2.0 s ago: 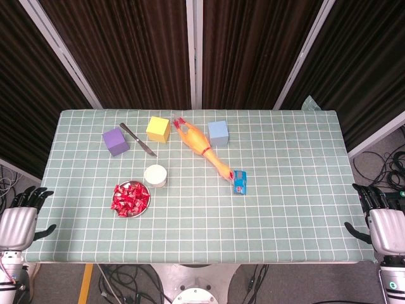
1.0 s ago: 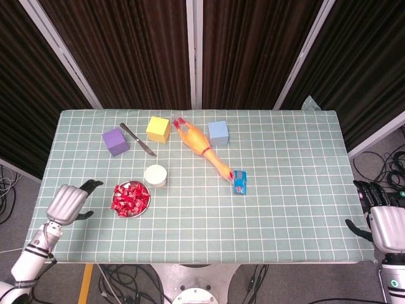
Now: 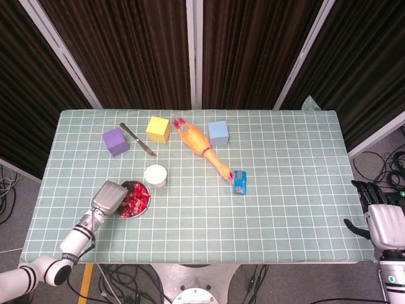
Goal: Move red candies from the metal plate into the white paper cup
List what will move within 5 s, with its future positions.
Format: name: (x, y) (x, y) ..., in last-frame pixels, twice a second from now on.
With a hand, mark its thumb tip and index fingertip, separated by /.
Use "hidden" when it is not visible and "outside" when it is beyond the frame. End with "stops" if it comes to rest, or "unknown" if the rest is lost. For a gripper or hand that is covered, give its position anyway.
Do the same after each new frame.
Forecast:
red wrapped candy: (127, 193) (127, 193) (131, 186) (141, 173) (155, 174) (156, 180) stops
left robot hand: (121, 206)/(132, 189) (124, 201)/(131, 190) (131, 190)/(134, 183) (143, 178)/(146, 170) (154, 177)/(156, 169) (136, 191)/(145, 168) (131, 218)/(143, 197) (129, 215)/(139, 196) (128, 211)/(134, 198) (129, 209)/(132, 199) (130, 202)/(133, 195)

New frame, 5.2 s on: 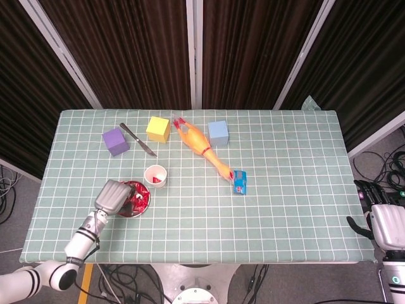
red wrapped candy: (132, 196) (147, 176) (157, 173) (158, 175) stops
red wrapped candy: hidden hidden hidden hidden (121, 187) (122, 188) (123, 190) (124, 194) (125, 197) (127, 196) (141, 178)
left robot hand: (130, 199)/(133, 193) (145, 180)/(146, 172) (153, 177)/(156, 170) (153, 174)/(158, 168) (130, 185)/(135, 172) (113, 202)/(119, 182) (116, 206)/(123, 186) (117, 205)/(125, 189) (119, 203)/(125, 190) (123, 199)/(128, 189) (136, 181)/(140, 173)

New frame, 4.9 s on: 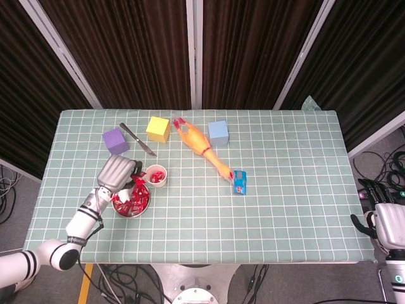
red wrapped candy: (139, 178) (152, 175) (156, 177) (161, 178) stops
red wrapped candy: (114, 198) hidden hidden hidden (111, 196) (110, 195) (110, 196) (110, 196) (117, 189) (140, 178) (152, 176)
left robot hand: (134, 182)/(139, 173) (147, 179)/(153, 170) (150, 176)/(155, 168) (145, 170)/(150, 161) (127, 175)/(131, 164) (108, 199)/(112, 184) (106, 201)/(109, 189) (106, 199)/(108, 190) (112, 189)/(113, 183) (135, 177)/(137, 173) (149, 174)/(153, 166)

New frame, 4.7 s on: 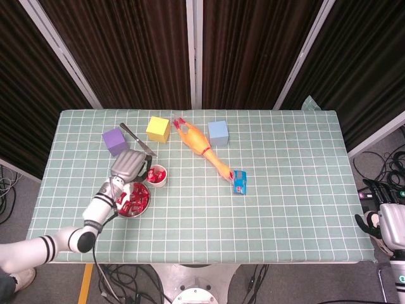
red wrapped candy: (137, 208) (137, 208) (137, 208) (137, 208) (137, 208) (137, 207) (137, 205) (135, 202) (132, 192) (147, 178) (156, 174)
left robot hand: (146, 174)/(148, 170) (151, 174)/(156, 164) (133, 196)/(140, 178) (134, 211)/(144, 190) (135, 213)/(145, 193) (134, 211)/(142, 195) (133, 209)/(140, 197) (131, 206)/(137, 195) (132, 198)/(135, 187) (148, 183)/(150, 174) (155, 178)/(158, 169)

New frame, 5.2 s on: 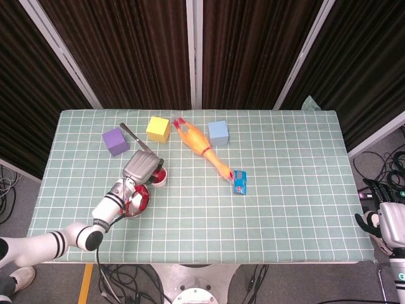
red wrapped candy: (125, 198) hidden (125, 198) (125, 198) (125, 198) (125, 197) (125, 196) (126, 196) (127, 193) (131, 182) (152, 172)
left robot hand: (156, 179)/(159, 170) (156, 178)/(161, 168) (154, 176)/(161, 166) (144, 174)/(151, 158) (123, 195)/(129, 179) (118, 203)/(126, 188) (122, 202)/(128, 190) (124, 200)/(126, 191) (125, 197)/(126, 190) (128, 185)/(130, 178) (150, 175)/(151, 168)

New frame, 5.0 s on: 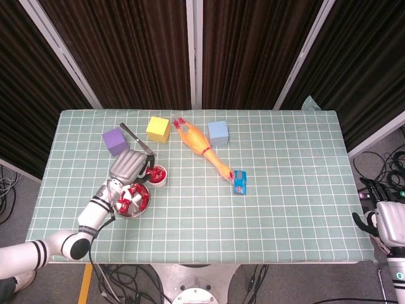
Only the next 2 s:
left robot hand: (150, 175)/(151, 168) (156, 175)/(157, 170) (154, 174)/(159, 166) (119, 181)/(124, 158) (77, 189)/(76, 160)

